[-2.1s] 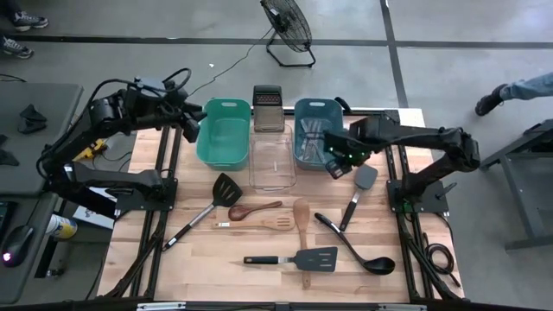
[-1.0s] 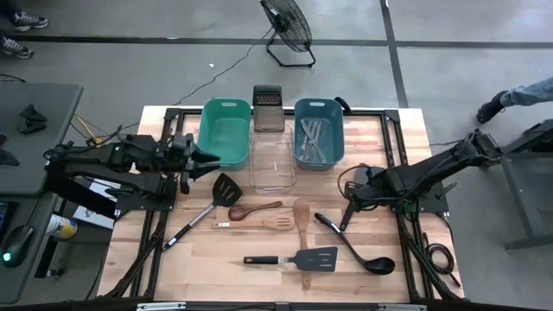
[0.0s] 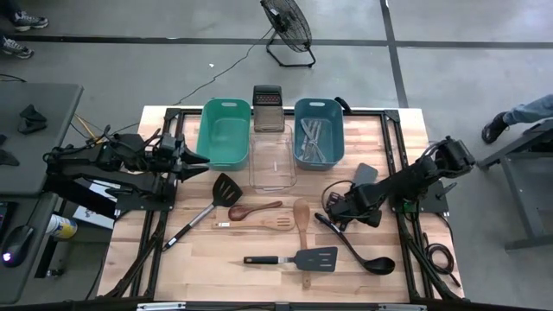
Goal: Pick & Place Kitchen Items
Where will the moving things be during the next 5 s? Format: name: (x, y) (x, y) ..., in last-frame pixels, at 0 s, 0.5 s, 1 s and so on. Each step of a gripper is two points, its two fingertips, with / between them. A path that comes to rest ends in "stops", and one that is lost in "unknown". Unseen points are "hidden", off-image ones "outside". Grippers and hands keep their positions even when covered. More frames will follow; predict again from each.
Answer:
grey spatula with black handle: (358, 195) (358, 195) (359, 196) (363, 197) (366, 196) (372, 190) (364, 173) (364, 152) (374, 138) (371, 134) (336, 136)
robot's left gripper: (210, 161)/(210, 168) (210, 164)/(209, 171) (210, 164)/(209, 171) (210, 165)/(209, 172) (210, 165)/(209, 172) (210, 165)/(209, 172) (211, 159)/(210, 166) (219, 156)/(219, 162) (236, 154)/(236, 161) (250, 160)/(249, 168) (271, 159)/(269, 176)
robot's right gripper: (342, 211)/(355, 216) (347, 214)/(354, 217) (349, 215)/(354, 218) (354, 214)/(359, 216) (356, 213)/(362, 215) (366, 208)/(371, 209) (362, 195)/(367, 195) (353, 175)/(356, 174) (361, 176)/(358, 171) (359, 173)/(357, 168) (323, 169)/(323, 165)

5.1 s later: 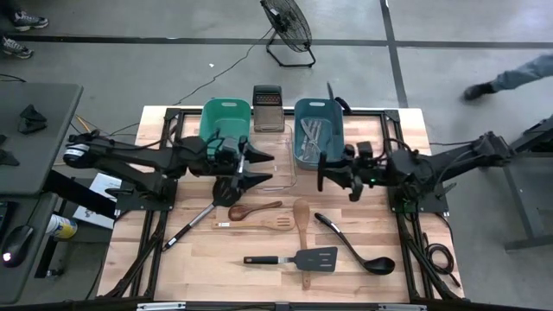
grey spatula with black handle: (328, 136) (308, 139) (301, 143) (300, 143) (299, 144) (293, 138) (279, 130) (266, 135) (270, 143) stops
robot's left gripper: (275, 159)/(273, 176) (294, 153)/(293, 170) (304, 159)/(301, 176) (305, 165)/(302, 175) (303, 168)/(302, 173) (300, 165)/(299, 170) (278, 144)/(280, 147) (264, 151)/(267, 153) (266, 159)/(269, 160) stops
robot's right gripper: (318, 170)/(318, 166) (302, 177)/(299, 173) (295, 180)/(293, 175) (294, 176)/(292, 172) (294, 175)/(292, 171) (297, 181)/(294, 171) (319, 164)/(321, 156) (327, 158)/(331, 150) (327, 161)/(332, 153) stops

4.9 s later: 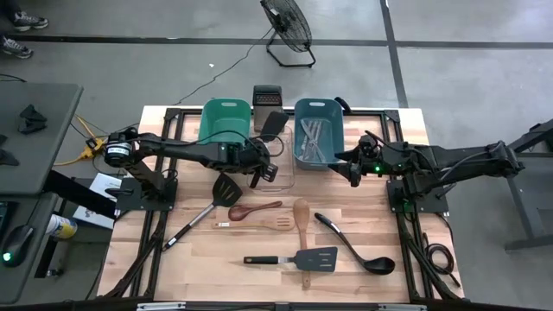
robot's left gripper: (263, 162)/(267, 164) (262, 161)/(268, 164) (262, 157)/(270, 161) (264, 152)/(270, 157) (258, 149)/(263, 156) (256, 158)/(260, 166) (255, 159)/(258, 167) stops
robot's right gripper: (328, 164)/(334, 155) (328, 165)/(334, 155) (330, 167)/(337, 158) (338, 189)/(343, 182) (333, 215)/(341, 208) (333, 231)/(342, 223) (336, 237)/(346, 229) (333, 233)/(341, 224) (339, 242)/(348, 233) stops

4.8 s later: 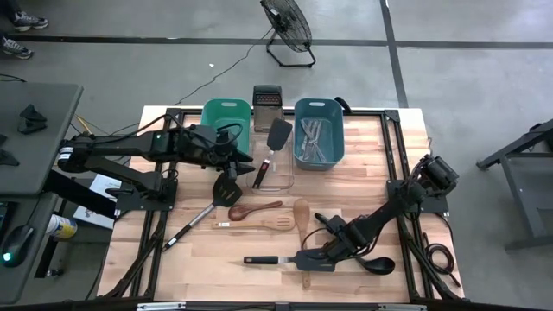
black ladle: (357, 248) (356, 247) (354, 244) (346, 233) (328, 208) (315, 188) (302, 167) (293, 160) (290, 161) (290, 163) (285, 162)
robot's left gripper: (253, 160)/(255, 168) (252, 160)/(254, 168) (252, 160)/(254, 169) (252, 160)/(254, 169) (260, 156)/(261, 164) (272, 141)/(271, 157) (290, 136)/(290, 152) (295, 137)/(295, 153) (295, 141)/(296, 152) (296, 147)/(296, 150) (296, 147)/(296, 150)
robot's right gripper: (340, 245)/(350, 237) (344, 240)/(348, 237) (344, 239)/(346, 238) (336, 228)/(337, 227) (315, 203)/(315, 202) (297, 171)/(297, 170) (293, 162)/(293, 160) (283, 158)/(283, 156) (282, 160)/(282, 158) (282, 162)/(282, 161) (284, 170)/(283, 164)

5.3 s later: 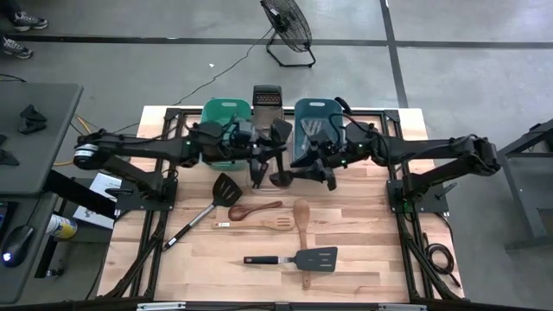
black ladle: (279, 158) (239, 150) (231, 137) (227, 131) (224, 130) (221, 129) (222, 129) (222, 129) (226, 132) (229, 135) (230, 136)
robot's left gripper: (286, 143)/(287, 147) (269, 143)/(270, 147) (256, 134)/(257, 137) (245, 123)/(245, 127) (236, 118)/(237, 121) (239, 123)/(240, 127) (241, 122)/(242, 126) (239, 120)/(240, 127) (237, 124)/(238, 130) (238, 116)/(240, 123) (230, 118)/(231, 124)
robot's right gripper: (292, 174)/(290, 167) (295, 170)/(293, 162) (292, 155)/(294, 147) (294, 143)/(297, 136) (296, 135)/(301, 129) (298, 131)/(303, 124) (298, 129)/(304, 123) (299, 131)/(305, 125) (299, 132)/(305, 126) (300, 133)/(306, 127) (299, 139)/(305, 133)

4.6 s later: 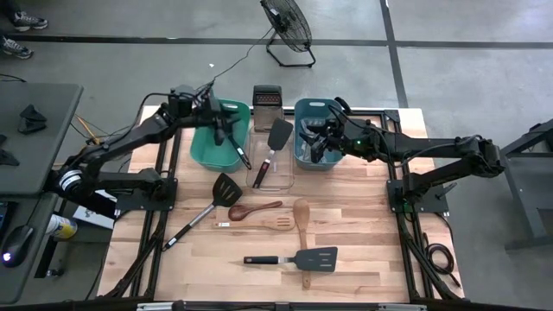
robot's left gripper: (239, 111)/(240, 118) (226, 122)/(227, 128) (215, 147)/(218, 152) (210, 166)/(214, 170) (206, 179)/(210, 184) (204, 192)/(208, 197) (198, 200)/(206, 209) (190, 211)/(198, 221) (185, 221)/(193, 230) (182, 226)/(190, 235) (183, 226)/(191, 235)
robot's right gripper: (300, 133)/(306, 127) (299, 142)/(304, 135) (299, 153)/(303, 146) (300, 161)/(302, 154) (317, 168)/(319, 161) (331, 175)/(333, 166) (342, 170)/(344, 161) (349, 167)/(351, 158) stops

